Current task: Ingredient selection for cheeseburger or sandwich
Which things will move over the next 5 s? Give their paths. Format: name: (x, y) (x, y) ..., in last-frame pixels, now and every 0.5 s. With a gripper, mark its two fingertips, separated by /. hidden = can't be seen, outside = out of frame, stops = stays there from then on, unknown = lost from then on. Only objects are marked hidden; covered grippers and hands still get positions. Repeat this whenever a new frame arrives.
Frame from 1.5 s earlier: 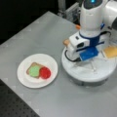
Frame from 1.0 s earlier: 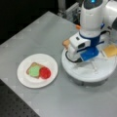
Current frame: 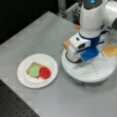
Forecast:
gripper: (81, 62)/(95, 56) (81, 62)/(95, 56) (81, 62)/(95, 56) (81, 62)/(95, 56) (81, 61)/(95, 56) (81, 61)/(95, 56) (81, 60)/(96, 55) (81, 59)/(97, 54) (80, 50)/(98, 47) (79, 45)/(96, 46) (73, 37)/(88, 38)

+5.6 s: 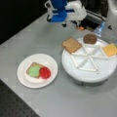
gripper: (66, 27)/(78, 27) (64, 29)/(74, 27) (64, 34)/(72, 31) (63, 36)/(69, 30) (60, 39)/(64, 30) (62, 40)/(64, 31) (65, 43)/(66, 33) (66, 45)/(66, 36) (66, 48)/(66, 39) (66, 48)/(66, 39) (65, 45)/(65, 37)

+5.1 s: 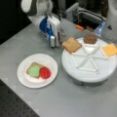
plain toy bread slice: (72, 45) (72, 45) (72, 45) (72, 45) (72, 45) (72, 45) (72, 45) (71, 45) (68, 44) (63, 40) (57, 37)
gripper: (66, 45)/(65, 36) (70, 43)/(70, 35) (69, 43)/(70, 34) (69, 44)/(70, 35) (69, 45)/(70, 37) (68, 45)/(70, 37) (68, 44)/(69, 40) (67, 43)/(68, 42) (65, 42)/(65, 41) (59, 38)/(59, 37) (53, 34)/(53, 33)

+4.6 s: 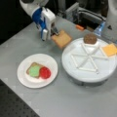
plain toy bread slice: (62, 39) (56, 37) (47, 47) (39, 53) (36, 56) (37, 60) (38, 62) (38, 63) (38, 64) (37, 64) (37, 65)
gripper: (58, 37)/(58, 36) (52, 34)/(52, 33) (43, 45)/(44, 45) (34, 49)/(36, 48) (32, 53)/(34, 53) (34, 57)/(35, 57) (34, 59)/(36, 58) (35, 60)/(36, 60) (34, 61)/(35, 61) (34, 61)/(35, 61) (34, 62)/(35, 62)

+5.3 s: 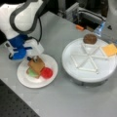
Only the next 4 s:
plain toy bread slice: (37, 65) (45, 65) stops
gripper: (33, 62)/(35, 62) (30, 62)/(38, 62) (28, 62)/(39, 61) (27, 61)/(38, 60) (27, 57)/(38, 57) (31, 50)/(43, 53) (41, 43)/(53, 48) (51, 40)/(64, 46) (59, 33)/(72, 40)

